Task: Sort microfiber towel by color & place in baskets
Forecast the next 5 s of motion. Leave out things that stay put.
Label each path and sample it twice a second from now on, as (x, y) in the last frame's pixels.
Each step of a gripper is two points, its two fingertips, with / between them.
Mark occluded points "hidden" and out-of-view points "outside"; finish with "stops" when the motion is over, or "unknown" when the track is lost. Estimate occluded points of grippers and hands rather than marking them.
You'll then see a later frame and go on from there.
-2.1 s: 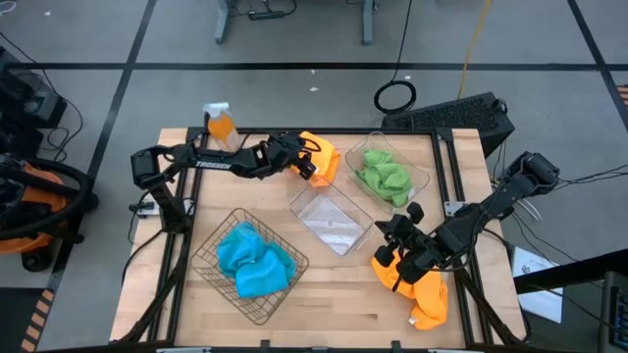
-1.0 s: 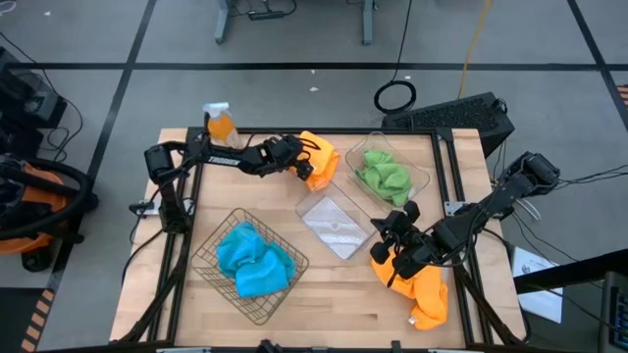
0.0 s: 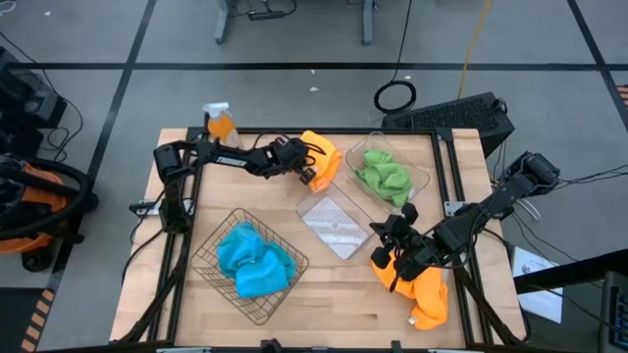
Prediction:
orange microfiber towel: (318, 160) (317, 160) (315, 160) (315, 160) (315, 160) (317, 159) (318, 158) (319, 157) (318, 150) (299, 179) (306, 207)
robot's left gripper: (303, 156)/(304, 157) (316, 152)/(316, 152) (302, 148)/(304, 150) (293, 141)/(302, 148) (292, 143)/(303, 152) (295, 148)/(305, 156) (294, 148)/(302, 155) (301, 146)/(301, 146) (307, 135)/(307, 135) (296, 162)/(296, 162) (296, 196)/(296, 196)
robot's right gripper: (370, 225)/(370, 224) (368, 220)/(368, 220) (364, 223)/(364, 223) (363, 221)/(363, 221) (362, 221)/(362, 221) (361, 221)/(361, 221) (362, 224)/(362, 223) (363, 229)/(363, 229) (363, 227)/(363, 227) (352, 225)/(352, 225) (343, 241)/(346, 234)

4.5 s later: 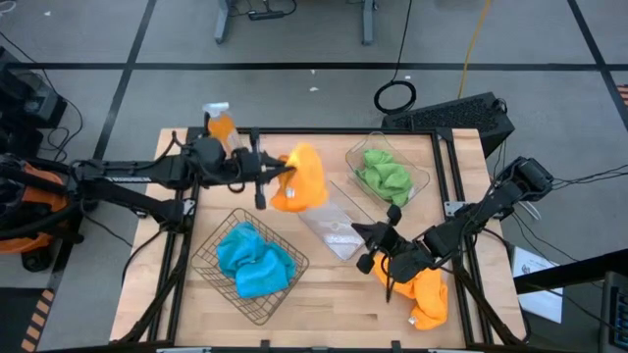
orange microfiber towel: (299, 179) (306, 207) (308, 227) (306, 237) (305, 240) (314, 233) (332, 223) (335, 226) (337, 228) (333, 228) (329, 230)
robot's left gripper: (296, 162)/(296, 162) (296, 196)/(296, 196) (308, 215)/(308, 215) (318, 235)/(318, 235) (320, 237)/(320, 237) (299, 210)/(297, 219) (301, 215)/(300, 228) (324, 230)/(322, 244) (333, 226)/(334, 245) (335, 221)/(335, 251) (338, 228)/(336, 241)
robot's right gripper: (352, 225)/(352, 225) (343, 241)/(346, 234) (324, 255)/(333, 223) (311, 247)/(318, 218) (308, 245)/(309, 238) (320, 226)/(321, 226) (345, 226)/(345, 226) (343, 231)/(343, 230) (342, 228)/(342, 228) (334, 232)/(334, 232) (329, 234)/(330, 229)

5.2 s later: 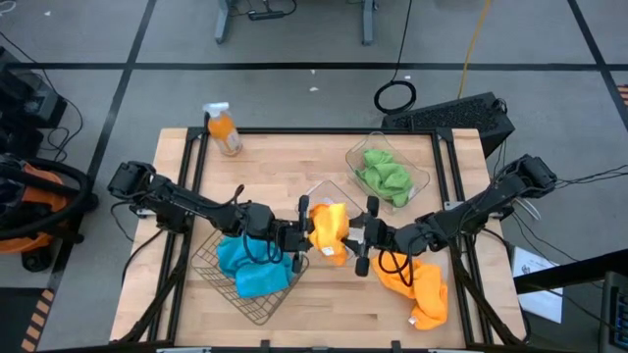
orange microfiber towel: (329, 231) (328, 223) (327, 217) (327, 212) (325, 208) (323, 209) (323, 210) (326, 211) (330, 215) stops
robot's left gripper: (337, 235)/(337, 237) (332, 229)/(332, 230) (331, 211)/(331, 212) (334, 201)/(334, 203) (325, 199)/(326, 214) (315, 201)/(315, 219) (307, 183)/(308, 202) (319, 192)/(319, 202) (327, 208)/(326, 211) (325, 209)/(325, 210) (316, 207)/(316, 208)
robot's right gripper: (332, 239)/(334, 228) (348, 253)/(351, 234) (356, 263)/(358, 246) (355, 261)/(358, 244) (355, 263)/(357, 246) (355, 263)/(358, 246) (356, 262)/(359, 245) (356, 260)/(359, 244) (356, 260)/(359, 244) (356, 260)/(359, 244) (357, 266)/(359, 250)

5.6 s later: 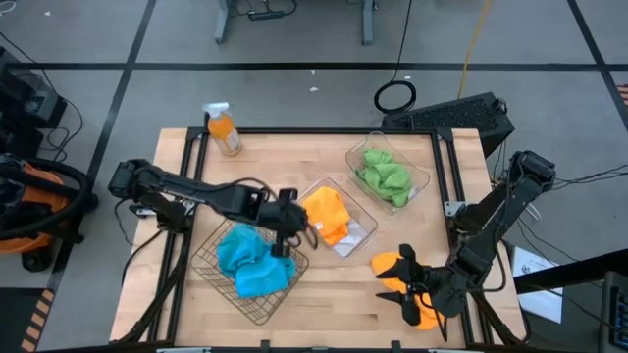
orange microfiber towel: (415, 287) (414, 287) (412, 288) (410, 289) (406, 289) (396, 287) (376, 276) (366, 255) (353, 240) (347, 235) (344, 232)
robot's left gripper: (303, 225)/(303, 227) (295, 253)/(294, 254) (297, 257)/(296, 259) (299, 258)/(299, 260) (306, 263)/(306, 265) (321, 274)/(320, 276) (334, 273)/(334, 274) (333, 269)/(333, 283) (337, 249)/(339, 269) (344, 223)/(345, 243) (343, 222)/(345, 246)
robot's right gripper: (375, 295)/(375, 278) (392, 302)/(394, 283) (411, 286)/(419, 267) (413, 290)/(421, 271) (415, 291)/(417, 286) (401, 285)/(401, 284) (379, 280)/(380, 279) (379, 255)/(379, 255) (355, 238)/(356, 238) (342, 234)/(343, 232) (339, 220)/(340, 218)

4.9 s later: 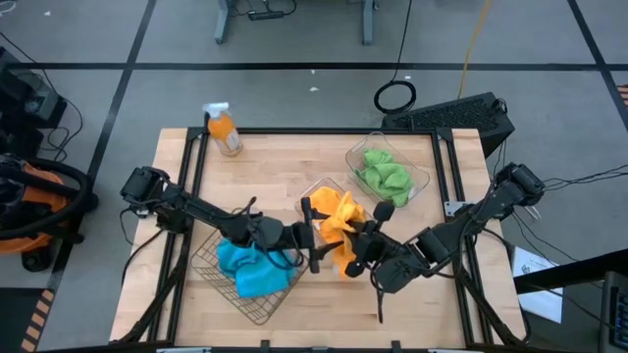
orange microfiber towel: (344, 231) (344, 232) (346, 227) (344, 227) (341, 228) (340, 227) (341, 223) (342, 219) (341, 221) (341, 229) (341, 229)
robot's left gripper: (343, 220)/(346, 243) (342, 227)/(344, 258) (344, 225)/(346, 256) (345, 225)/(347, 244) (346, 237)/(346, 238) (344, 233)/(344, 233) (345, 214)/(345, 214) (344, 215)/(344, 216) (344, 222)/(344, 223) (342, 221)/(341, 233) (338, 230)/(335, 242)
robot's right gripper: (340, 222)/(341, 220) (338, 219)/(339, 217) (336, 216)/(337, 214) (336, 216)/(337, 214) (332, 225)/(334, 221) (347, 239)/(353, 226) (368, 253)/(374, 238) (359, 220)/(362, 215) (348, 207)/(348, 207) (351, 215)/(351, 215) (352, 220)/(352, 220)

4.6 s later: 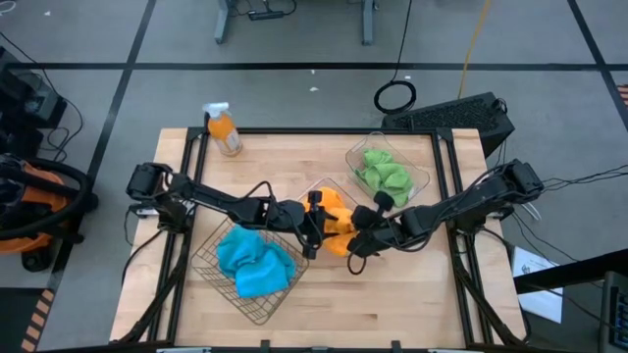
robot's left gripper: (341, 221)/(339, 233) (336, 231)/(333, 243) (334, 215)/(332, 227) (321, 230)/(319, 243) (316, 239)/(313, 252) (313, 240)/(309, 252) (313, 240)/(309, 252) (311, 240)/(308, 252) (311, 226)/(308, 239) (278, 202)/(276, 213) (259, 208)/(259, 209)
robot's right gripper: (352, 217)/(352, 217) (349, 224)/(349, 224) (343, 229)/(343, 229) (346, 216)/(346, 216) (345, 218)/(345, 218) (335, 239)/(335, 239) (332, 234)/(332, 234) (350, 220)/(350, 220) (351, 219)/(351, 219) (364, 231)/(364, 231) (376, 245)/(376, 245)

